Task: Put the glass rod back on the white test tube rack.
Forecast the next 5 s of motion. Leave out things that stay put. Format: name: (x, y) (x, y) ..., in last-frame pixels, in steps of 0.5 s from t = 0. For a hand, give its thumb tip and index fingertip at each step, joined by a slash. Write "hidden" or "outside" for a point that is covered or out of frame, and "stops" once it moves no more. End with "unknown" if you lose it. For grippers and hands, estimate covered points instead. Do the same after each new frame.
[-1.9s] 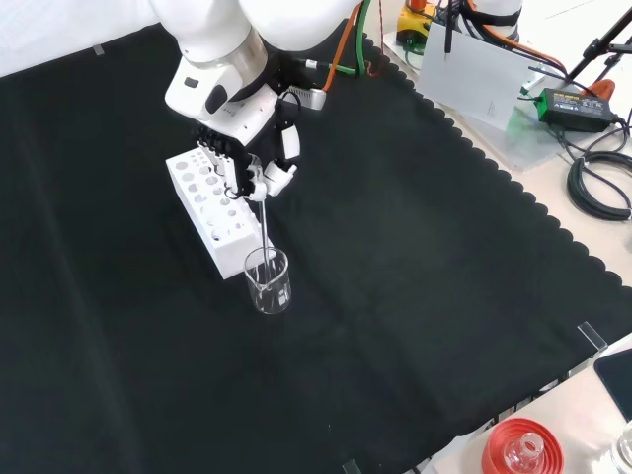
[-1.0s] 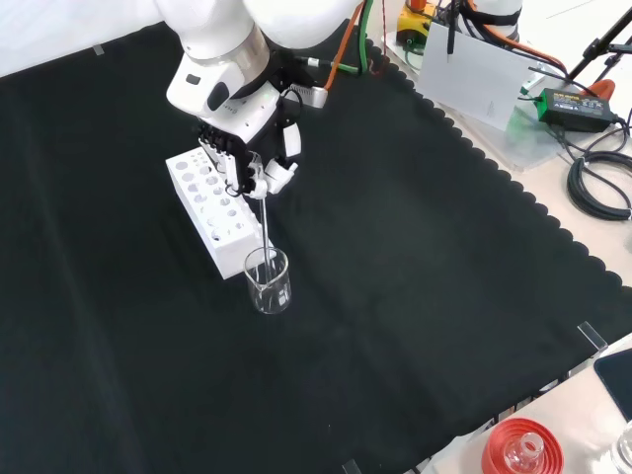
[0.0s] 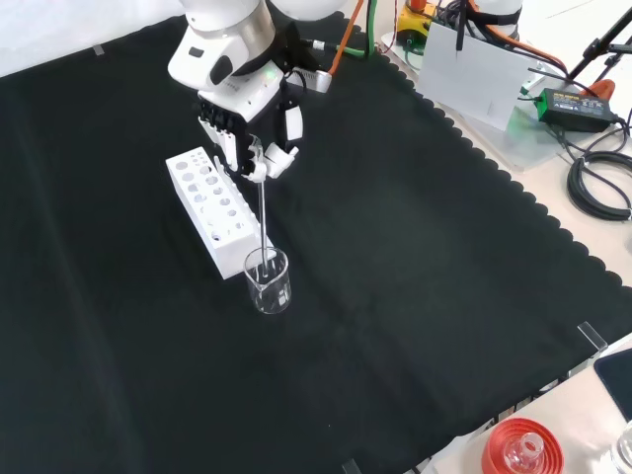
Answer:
glass rod: (262, 207) (250, 189) (234, 163) (220, 143) (214, 133) (211, 123) (211, 119) (214, 119) (223, 129) (232, 138) (234, 144)
white and black robot hand: (270, 171)/(257, 177) (257, 152)/(243, 156) (242, 121)/(227, 123) (230, 99)/(214, 100) (223, 88)/(208, 89) (219, 80)/(203, 81) (219, 77)/(204, 78) (223, 78)/(207, 80) (231, 89)/(216, 91) (239, 99)/(225, 102) (241, 105)/(227, 108)

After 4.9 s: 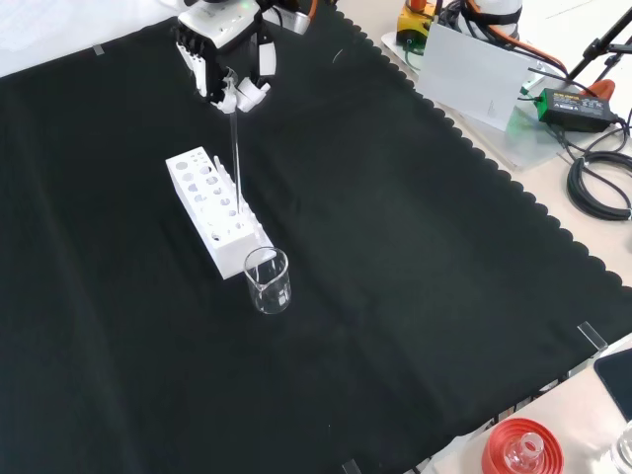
glass rod: (235, 144) (231, 141) (225, 137) (224, 139) (222, 141) (223, 147) (226, 157) (226, 166) (222, 170) (221, 174) (222, 181)
white and black robot hand: (242, 106)/(228, 109) (239, 105)/(224, 108) (233, 102)/(218, 105) (231, 104)/(216, 107) (228, 106)/(214, 109) (228, 113)/(215, 116) (231, 124)/(218, 128) (230, 134)/(217, 138) (226, 138)/(213, 143) (224, 143)/(210, 148) (224, 151)/(210, 156)

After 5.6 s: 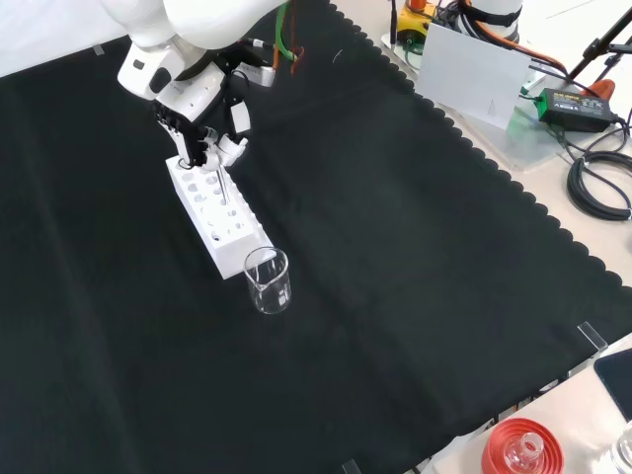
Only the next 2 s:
white and black robot hand: (224, 160)/(210, 166) (226, 158)/(208, 164) (241, 151)/(173, 167) (244, 139)/(163, 159) (243, 130)/(161, 149)

